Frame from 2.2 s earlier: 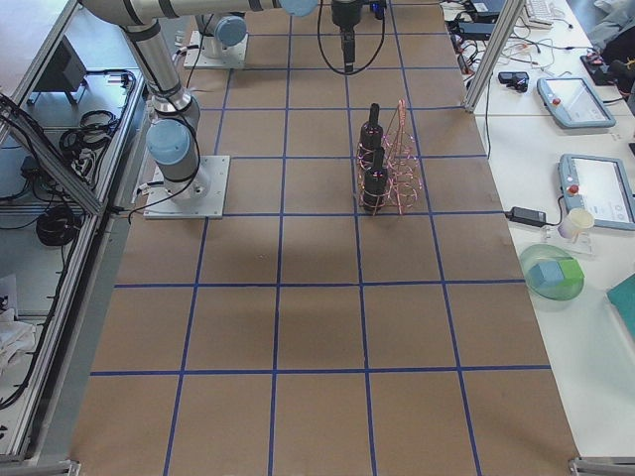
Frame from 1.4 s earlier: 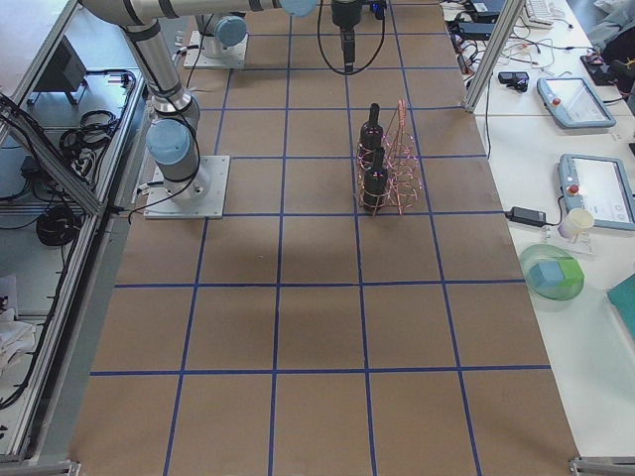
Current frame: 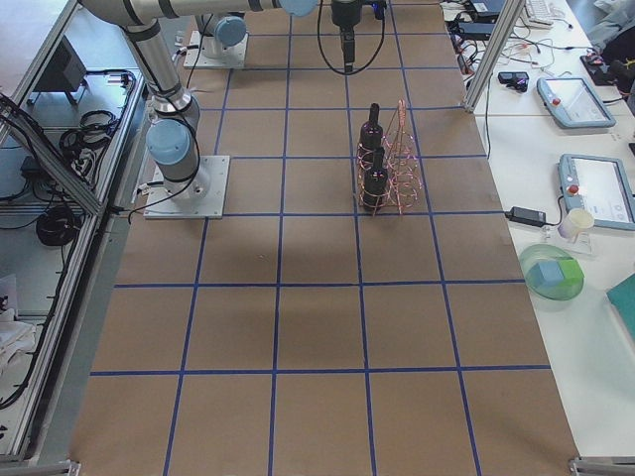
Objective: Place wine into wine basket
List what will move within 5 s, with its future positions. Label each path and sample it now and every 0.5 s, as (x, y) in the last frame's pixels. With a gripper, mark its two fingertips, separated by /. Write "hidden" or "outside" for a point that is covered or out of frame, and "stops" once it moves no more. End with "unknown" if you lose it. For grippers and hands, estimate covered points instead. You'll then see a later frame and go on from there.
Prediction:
dark wine bottle: hidden hidden hidden hidden (353, 48) (350, 53) (347, 57) (345, 60) (343, 62) stops
robot's left gripper: outside outside outside (374, 2)/(375, 5) (361, 28)/(362, 33) (358, 35)/(359, 40) (357, 37)/(357, 42) (355, 41)/(355, 45) (353, 37)/(354, 46) (346, 24)/(347, 37) outside/(352, 6)

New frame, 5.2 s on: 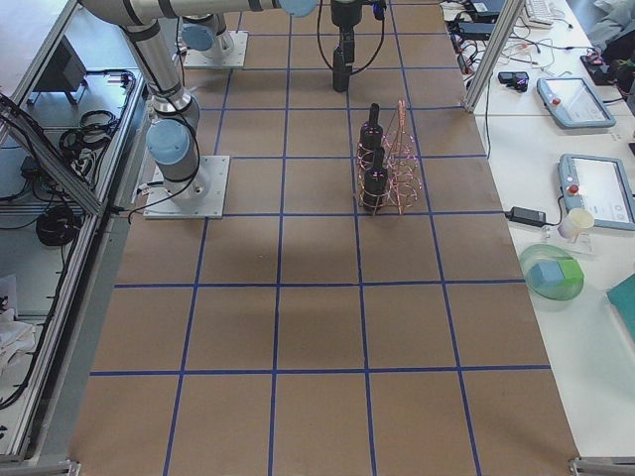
robot's right gripper: (347, 54)/(349, 73) (348, 45)/(350, 65) (350, 35)/(351, 51) (350, 29)/(347, 44) (344, 21)/(341, 36) (340, 33)/(338, 47) (341, 36)/(339, 49) (342, 39)/(341, 49) (344, 41)/(344, 46) (346, 39)/(345, 44) (347, 36)/(346, 41)

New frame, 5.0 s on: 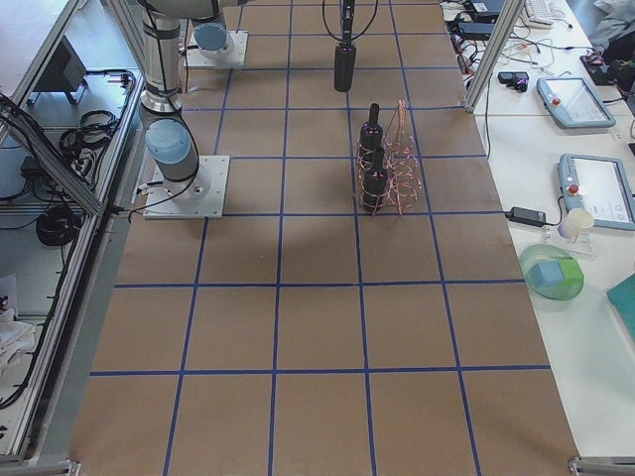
dark wine bottle: (344, 61) (352, 80) (360, 98) (368, 117) (376, 126) (383, 133) (382, 139) (381, 145) (379, 150) (377, 153) (375, 156)
robot's right gripper: (347, 37)/(346, 42) (351, 51)/(353, 57) (360, 77)/(362, 84) (371, 85)/(372, 92) (386, 97)/(387, 104) (387, 108)/(389, 116) (388, 112)/(389, 120) (388, 119)/(389, 127) (385, 127)/(386, 135) (381, 134)/(382, 142) (381, 129)/(383, 142)

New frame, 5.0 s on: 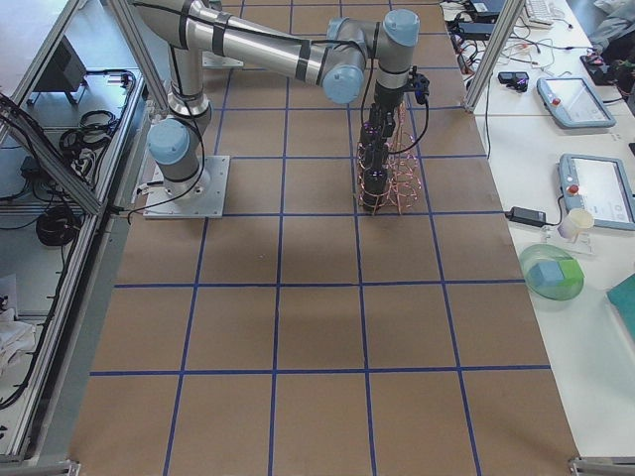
robot's right gripper: (381, 127)/(383, 141) (368, 96)/(372, 117) (351, 80)/(354, 101) (348, 61)/(351, 80) (347, 44)/(350, 62) (341, 46)/(343, 65) (335, 47)/(336, 66) stops

